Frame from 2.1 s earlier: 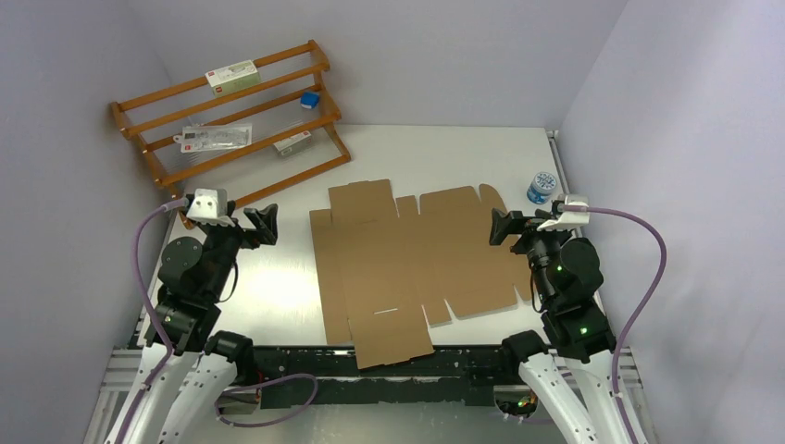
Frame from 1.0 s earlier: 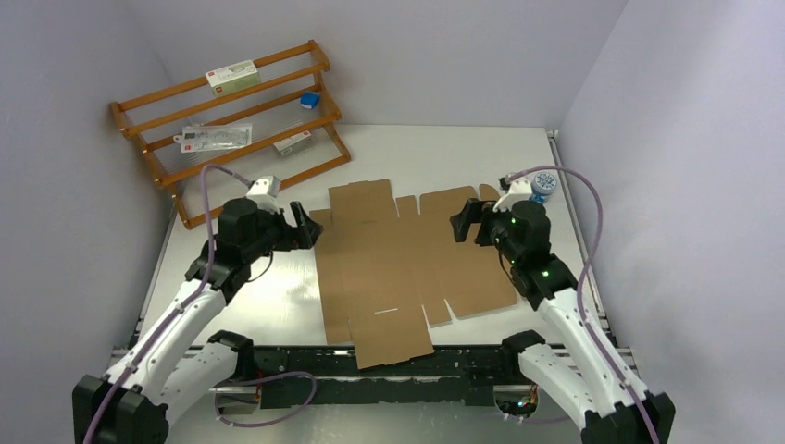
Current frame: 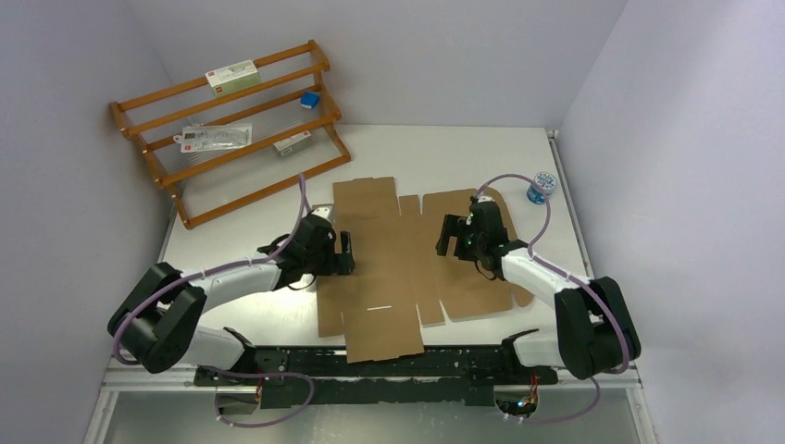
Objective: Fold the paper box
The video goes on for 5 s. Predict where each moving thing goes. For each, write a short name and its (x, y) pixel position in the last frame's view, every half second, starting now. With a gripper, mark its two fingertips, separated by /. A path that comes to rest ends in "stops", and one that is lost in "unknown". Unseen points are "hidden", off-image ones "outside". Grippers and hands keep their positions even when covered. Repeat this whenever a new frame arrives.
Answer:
brown cardboard box blank: (411, 264) (402, 261) (416, 254) (416, 254) (417, 253) (428, 250) (445, 249) (442, 249) (442, 251) (436, 257) (426, 259)
robot's left gripper: (324, 265)/(354, 265) (332, 248)/(362, 249) (357, 217)/(386, 220) (326, 239)/(356, 239) (330, 275)/(357, 273) (341, 243)/(368, 244) (360, 203)/(386, 207) (345, 199)/(374, 201) (343, 242)/(370, 244) (347, 229)/(375, 233) (335, 207)/(364, 208)
robot's right gripper: (437, 246)/(468, 250) (420, 259)/(451, 262) (424, 260)/(455, 262) (404, 259)/(433, 255) (404, 259)/(433, 255) (410, 265)/(439, 262) (401, 271)/(428, 267) (405, 269)/(434, 264) (409, 293)/(438, 287) (380, 303)/(406, 294) (354, 286)/(382, 273)

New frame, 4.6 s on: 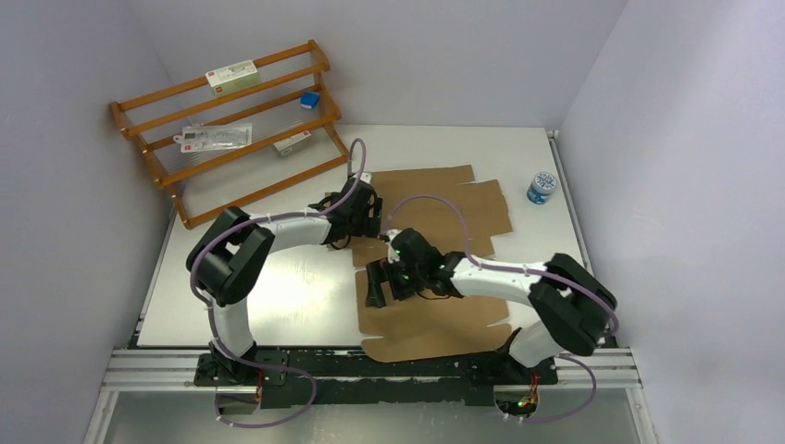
brown cardboard box blank: (430, 259) (424, 259) (417, 260) stops
robot's left gripper: (347, 224)/(375, 228) (327, 198)/(356, 197) (312, 209)/(338, 205) (320, 211)/(345, 208) (318, 196)/(344, 192) (332, 179)/(358, 178) (343, 175)/(367, 176) (348, 176)/(369, 178) (348, 181)/(368, 180) (351, 183)/(359, 182) (361, 182)/(362, 182)
robot's right gripper: (367, 303)/(393, 293) (361, 264)/(390, 251) (434, 206)/(467, 206) (442, 233)/(474, 238) (442, 250)/(473, 258) (440, 217)/(471, 223) (466, 183)/(491, 196) (463, 176)/(481, 187) (460, 180)/(466, 184) (461, 185)/(462, 185) (463, 186)/(465, 186)

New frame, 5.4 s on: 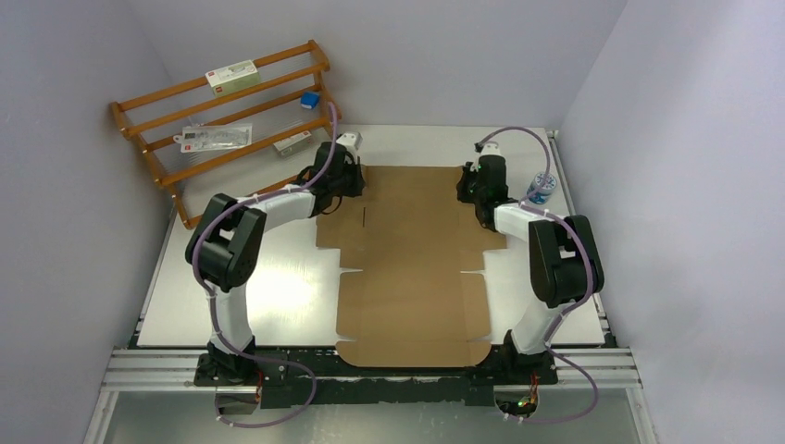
robot's left gripper: (365, 184)/(366, 184) (357, 182)/(367, 183) (333, 194)/(358, 194) (320, 249)/(344, 248) (328, 263)/(349, 262) (336, 267)/(348, 266) (347, 262)/(350, 262) (359, 257)/(362, 257) (321, 227)/(341, 227) (295, 215)/(316, 210) (312, 218)/(324, 216)
robot's right gripper: (457, 185)/(459, 186) (455, 183)/(462, 184) (454, 188)/(474, 191) (471, 227)/(494, 237) (471, 248)/(490, 259) (468, 255)/(477, 260) (468, 253)/(469, 253) (460, 253)/(462, 253) stops

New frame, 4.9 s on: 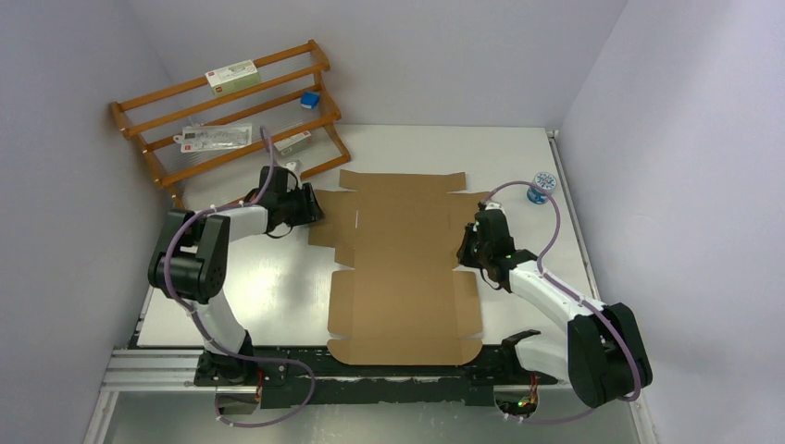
robot's left gripper: (310, 219)/(324, 216) (321, 204)/(324, 204) (325, 206)/(326, 206) (324, 207)/(324, 207) (324, 206)/(324, 206) (327, 204)/(327, 204) (340, 202)/(341, 202) (335, 201)/(335, 202) (321, 210)/(321, 210) stops
robot's right gripper: (458, 253)/(461, 253) (456, 253)/(459, 253) (453, 228)/(465, 229) (487, 211)/(504, 221) (485, 221)/(492, 226) (471, 216)/(472, 217) (457, 208)/(458, 208) (457, 208)/(465, 209) (438, 178)/(463, 177) (396, 185)/(417, 177) (392, 181)/(410, 173)

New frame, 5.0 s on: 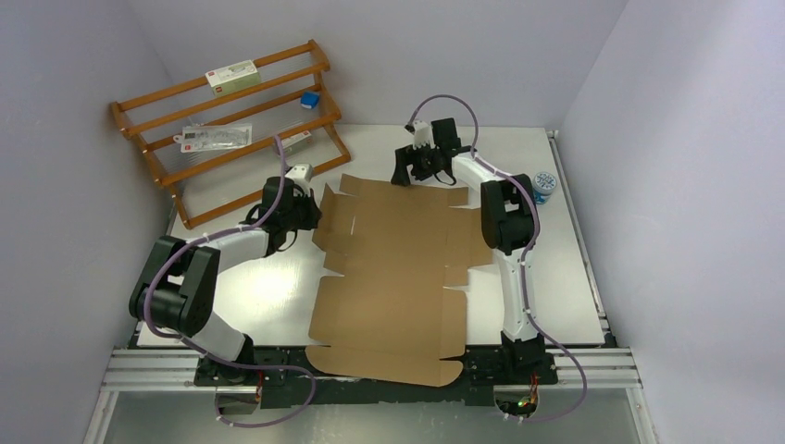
brown cardboard box blank: (395, 277) (392, 278) (388, 283) (385, 279) (389, 267) (397, 259) (400, 255) (400, 246) (401, 246) (407, 249) (409, 257)
robot's left gripper: (320, 214)/(320, 214) (320, 212)/(320, 212) (319, 213)/(319, 213) (321, 208)/(321, 208) (321, 201)/(322, 201) (325, 197)/(326, 197) (326, 211)/(327, 211) (326, 204)/(326, 204) (323, 209)/(323, 209) (334, 222)/(335, 222) (339, 231)/(339, 232)
robot's right gripper: (392, 182)/(410, 174) (388, 187)/(401, 179) (396, 193)/(400, 190) (399, 187)/(399, 187) (398, 177)/(398, 177) (398, 161)/(398, 160) (396, 173)/(396, 173) (395, 157)/(395, 157) (392, 162)/(392, 161) (393, 170)/(393, 170) (397, 188)/(397, 188)

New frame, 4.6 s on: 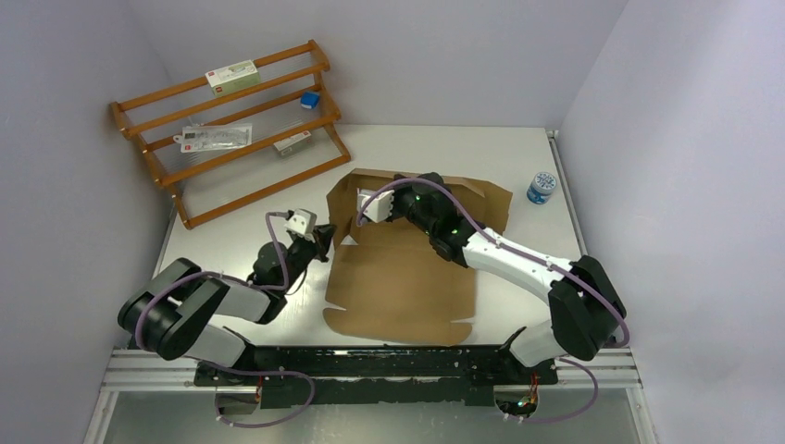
robot's left gripper: (336, 225)/(336, 225) (339, 235)/(339, 235) (349, 244)/(350, 245) (352, 246)/(353, 246) (353, 244)/(361, 248) (332, 214)/(352, 224) (304, 192)/(323, 198) (328, 207)/(345, 217) (338, 209)/(353, 221) (350, 212)/(363, 225) (353, 206)/(367, 218)
robot's right gripper: (394, 176)/(394, 175) (398, 193)/(398, 193) (401, 201)/(401, 200) (401, 203)/(401, 203) (399, 198)/(399, 198) stops

